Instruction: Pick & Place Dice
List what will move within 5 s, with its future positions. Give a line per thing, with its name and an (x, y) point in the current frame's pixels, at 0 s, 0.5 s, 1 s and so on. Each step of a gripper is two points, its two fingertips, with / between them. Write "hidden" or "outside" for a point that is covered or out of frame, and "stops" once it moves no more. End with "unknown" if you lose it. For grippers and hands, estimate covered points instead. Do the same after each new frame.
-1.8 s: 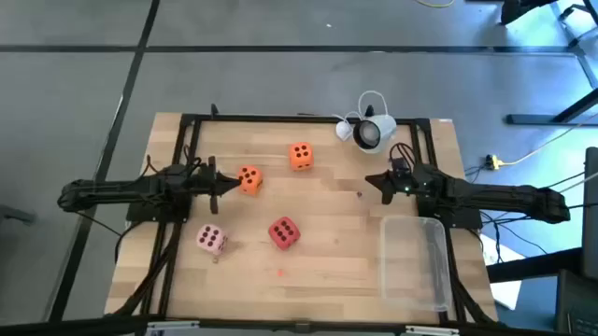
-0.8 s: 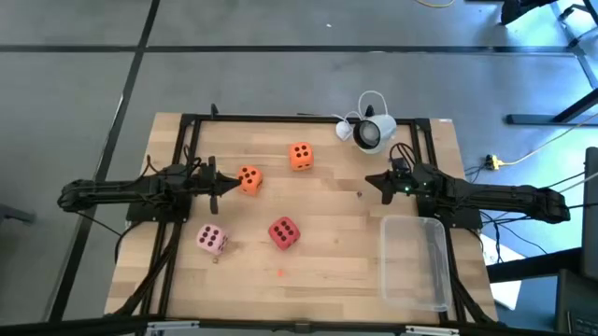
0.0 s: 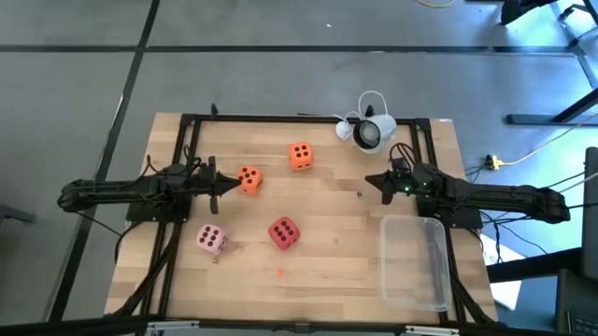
robot's left gripper: (242, 183)/(242, 183) (242, 183)/(242, 183) (242, 183)/(242, 183) (241, 173)/(241, 173) (236, 151)/(236, 151) (244, 158)/(244, 158) (242, 152)/(242, 152) stops
robot's right gripper: (365, 178)/(366, 177) (365, 178)/(366, 177) (365, 178)/(366, 177) (367, 169)/(367, 168) (380, 158)/(380, 157) (375, 163)/(375, 162) (378, 161)/(378, 160) (375, 152)/(375, 151) (370, 155)/(370, 154) (357, 169)/(359, 165) (361, 174)/(364, 169)

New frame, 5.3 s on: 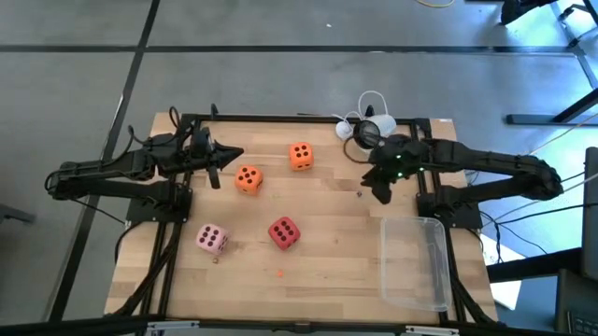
robot's left gripper: (245, 150)/(245, 150) (244, 151)/(244, 151) (244, 151)/(244, 151) (245, 152)/(245, 152) (245, 152)/(245, 152) (245, 153)/(245, 153) (245, 153)/(245, 153) (245, 153)/(245, 153) (245, 153)/(245, 153) (241, 162)/(241, 163) (237, 174)/(237, 174)
robot's right gripper: (361, 184)/(362, 179) (359, 189)/(366, 180) (358, 198)/(364, 191) (356, 198)/(362, 191) (355, 195)/(363, 188) (357, 198)/(365, 191) (356, 198)/(363, 191) (356, 196)/(362, 192) (358, 197)/(360, 195) (355, 198)/(357, 196) (359, 191)/(360, 190)

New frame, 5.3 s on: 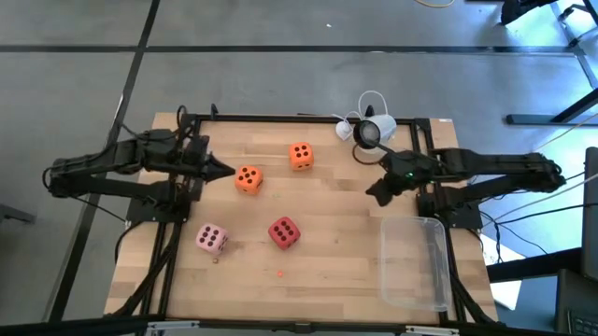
robot's left gripper: (240, 172)/(240, 172) (250, 173)/(250, 173) (252, 172)/(252, 172) (255, 175)/(255, 175) (260, 176)/(260, 176) stops
robot's right gripper: (367, 193)/(369, 192) (386, 216)/(386, 215) (409, 226)/(410, 224) (405, 248)/(407, 245) (401, 249)/(404, 247) (400, 251)/(402, 249) (397, 255)/(407, 247) (392, 261)/(406, 249) (399, 262)/(413, 253) (397, 257)/(412, 252) (389, 254)/(404, 251)

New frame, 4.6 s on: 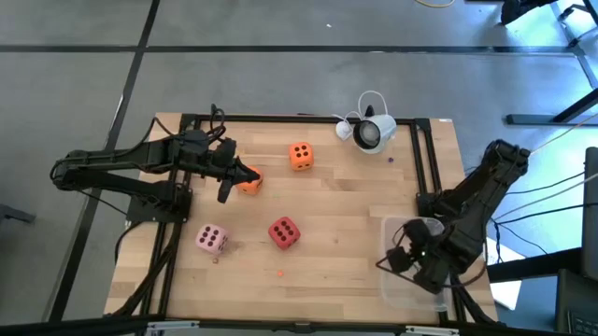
robot's right gripper: (396, 258)/(411, 253) (386, 253)/(401, 249) (382, 250)/(395, 247) (379, 248)/(392, 244) (376, 251)/(390, 247) (374, 253)/(387, 249) (368, 260)/(380, 255) (374, 256)/(388, 252) (381, 250)/(394, 246) (403, 262)/(416, 254) (403, 269)/(409, 256)

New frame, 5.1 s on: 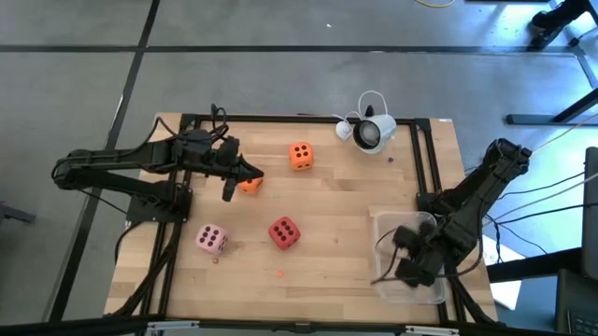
robot's left gripper: (264, 174)/(264, 174) (292, 180)/(292, 181) (343, 216)/(343, 216) (375, 237)/(375, 237) (385, 252)/(385, 252) (389, 253)/(389, 253) (386, 257)/(386, 257) (389, 254)/(389, 254) (387, 258)/(386, 258) (387, 257)/(387, 258) (358, 235)/(358, 235)
robot's right gripper: (403, 268)/(409, 255) (398, 269)/(401, 256) (391, 268)/(395, 255) (392, 265)/(395, 252) (388, 263)/(393, 250) (386, 262)/(391, 250) (385, 260)/(390, 248) (385, 264)/(389, 252) (383, 265)/(387, 253) (385, 263)/(389, 252) (378, 237)/(383, 226)

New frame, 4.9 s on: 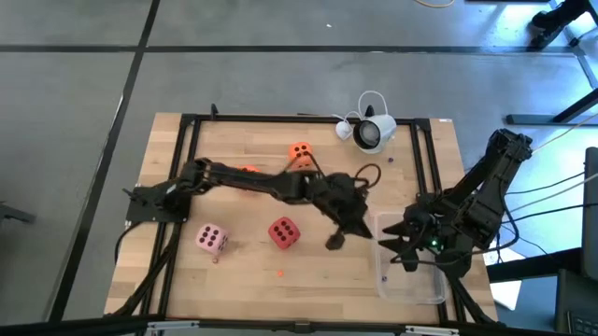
large red die: (284, 232) (284, 232) (284, 232) (284, 232) (284, 232) (285, 232) (300, 231) (309, 225) stops
robot's left gripper: (368, 241)/(368, 241) (315, 203)/(314, 203) (287, 185)/(287, 185) (259, 182)/(259, 183) (263, 214)/(264, 221) (270, 233)/(269, 244) (287, 231)/(286, 242) (300, 229)/(300, 239) (296, 223)/(293, 233) (267, 202)/(265, 210) (261, 203)/(260, 211)
robot's right gripper: (379, 242)/(383, 231) (373, 223)/(378, 214) (364, 211)/(371, 200) (356, 208)/(363, 198) (349, 215)/(355, 204) (341, 223)/(344, 209) (338, 225)/(341, 211) (331, 234)/(331, 218) (325, 237)/(323, 216) (315, 237)/(309, 217) (313, 239)/(306, 220)

